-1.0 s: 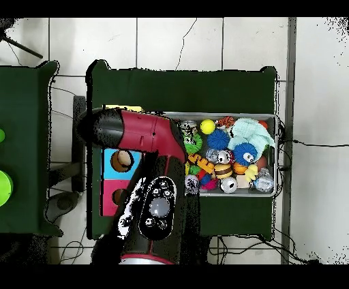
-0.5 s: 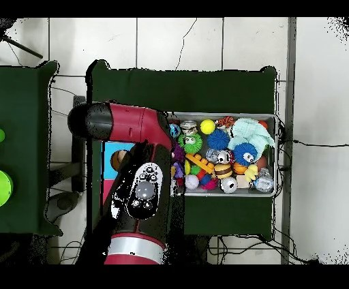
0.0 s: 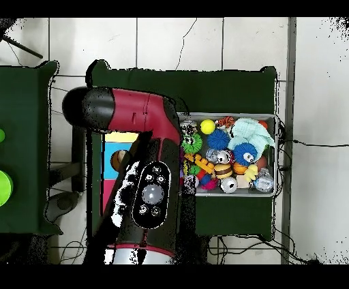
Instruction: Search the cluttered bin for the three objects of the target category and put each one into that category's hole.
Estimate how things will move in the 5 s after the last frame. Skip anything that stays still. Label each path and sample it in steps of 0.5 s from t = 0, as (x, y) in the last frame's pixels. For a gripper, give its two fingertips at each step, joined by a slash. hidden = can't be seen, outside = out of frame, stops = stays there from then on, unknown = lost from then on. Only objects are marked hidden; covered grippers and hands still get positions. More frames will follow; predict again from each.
gripper: (129, 112)/(129, 112) (126, 101)/(126, 101) (131, 82)/(131, 82) (138, 81)/(138, 81) (140, 92)/(140, 92) (133, 100)/(133, 100) (124, 99)/(124, 99) (123, 101)/(123, 101) (122, 101)/(122, 101) (115, 104)/(115, 104) (114, 107)/(114, 107)

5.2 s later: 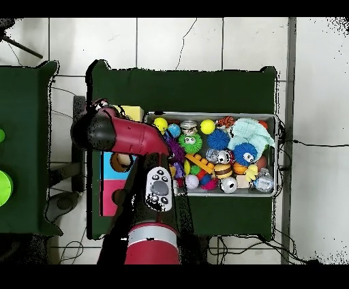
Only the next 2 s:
gripper: (117, 107)/(117, 107) (123, 110)/(123, 110) (119, 119)/(119, 119) (119, 126)/(119, 126) (125, 127)/(125, 127)

